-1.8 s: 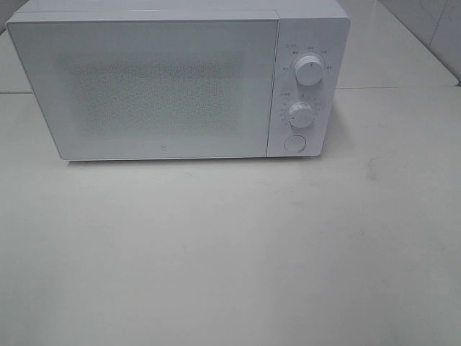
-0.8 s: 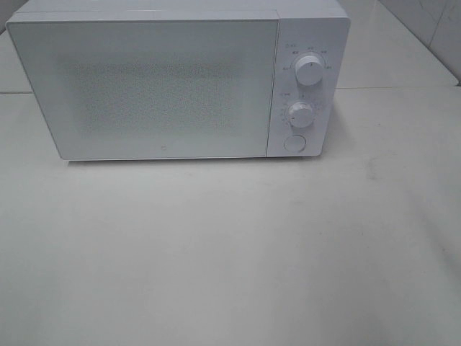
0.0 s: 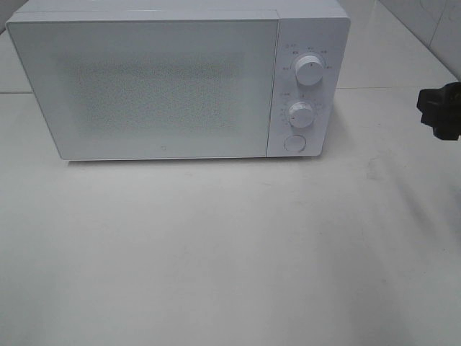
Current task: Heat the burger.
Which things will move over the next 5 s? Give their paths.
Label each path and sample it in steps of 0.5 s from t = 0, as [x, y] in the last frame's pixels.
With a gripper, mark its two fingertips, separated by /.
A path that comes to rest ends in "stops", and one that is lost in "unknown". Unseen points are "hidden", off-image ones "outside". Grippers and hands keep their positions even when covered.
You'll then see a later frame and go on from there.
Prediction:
right gripper: [420, 105]/[424, 94] [389, 143]/[393, 117] [330, 169]/[341, 141] [296, 180]/[311, 151] [291, 174]/[303, 150] [310, 168]/[310, 152] [321, 165]/[319, 155] [312, 160]/[310, 152] [305, 153]/[303, 145] [296, 150]/[295, 144] [294, 148]/[294, 143]

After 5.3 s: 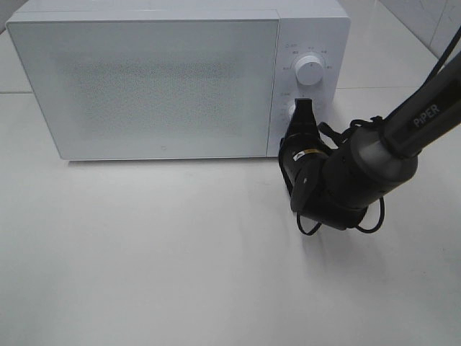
white microwave door: [151, 90] [151, 90] [149, 97] [133, 128] [108, 148] stops
right gripper: [294, 146]/[294, 143] [294, 146]/[294, 142] [294, 145]/[294, 142] [294, 145]/[294, 141] [293, 145]/[293, 142] [292, 148]/[291, 143] [290, 150]/[289, 144] [286, 167]/[286, 161] [281, 188]/[282, 183] [277, 218]/[277, 210] [306, 239]/[299, 231]

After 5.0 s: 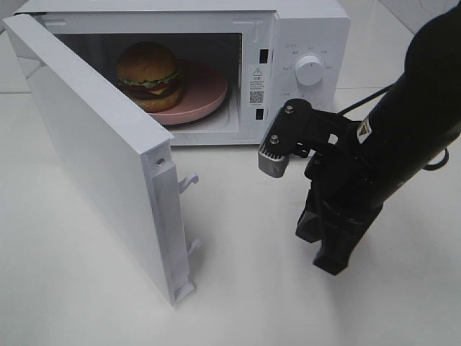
right gripper: [306, 239]/[299, 231] [317, 197]/[312, 194] [308, 182]/[297, 178] [274, 165]/[260, 159] [229, 149]/[217, 143] [202, 146]/[191, 140] [190, 142]/[181, 136] [187, 131]/[180, 123] [185, 125]/[181, 116] [187, 125]/[184, 117] [188, 124]/[186, 116]

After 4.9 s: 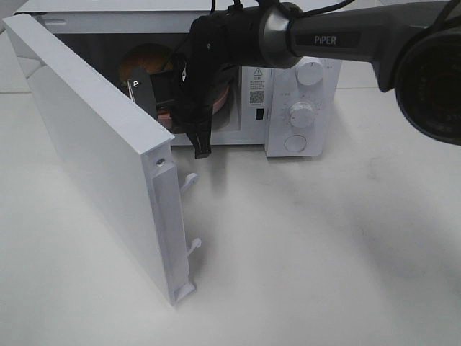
pink plate: [173, 94] [157, 89] [156, 94] [173, 105] [190, 117] [210, 130] [237, 145] [261, 153] [298, 165] [361, 179] [428, 183]
burger: [152, 79] [135, 72] [135, 76] [151, 90] [167, 103] [185, 118] [209, 130] [236, 136] [274, 143] [336, 151] [406, 151]
right gripper: [188, 125]/[186, 118] [187, 118]/[184, 110] [192, 123]/[189, 115] [208, 139]/[204, 131] [224, 155]/[220, 147] [245, 174]/[241, 164] [274, 192]/[268, 182] [300, 215]/[293, 202] [335, 239]/[328, 223] [392, 259]/[385, 241] [445, 260]/[443, 241]

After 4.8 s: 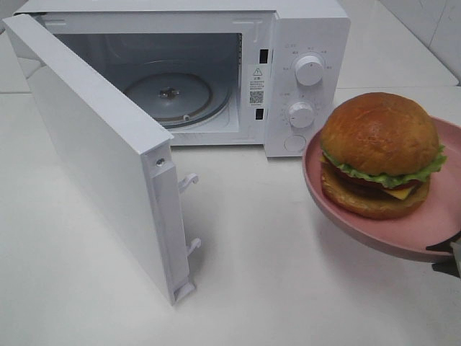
pink plate: [405, 185] [452, 178] [458, 172] [460, 209] hidden hidden [460, 259] [460, 254] stops
burger: [381, 155] [436, 146] [460, 144] hidden hidden hidden hidden hidden hidden [460, 231] [460, 231]
right gripper: [432, 267]/[426, 248] [458, 254]/[460, 235] outside [460, 265]/[457, 244] [455, 275]/[450, 258] [445, 283]/[441, 269] [436, 280]/[431, 263] [426, 274]/[416, 238] [433, 283]/[407, 235] [458, 316]/[444, 263] outside

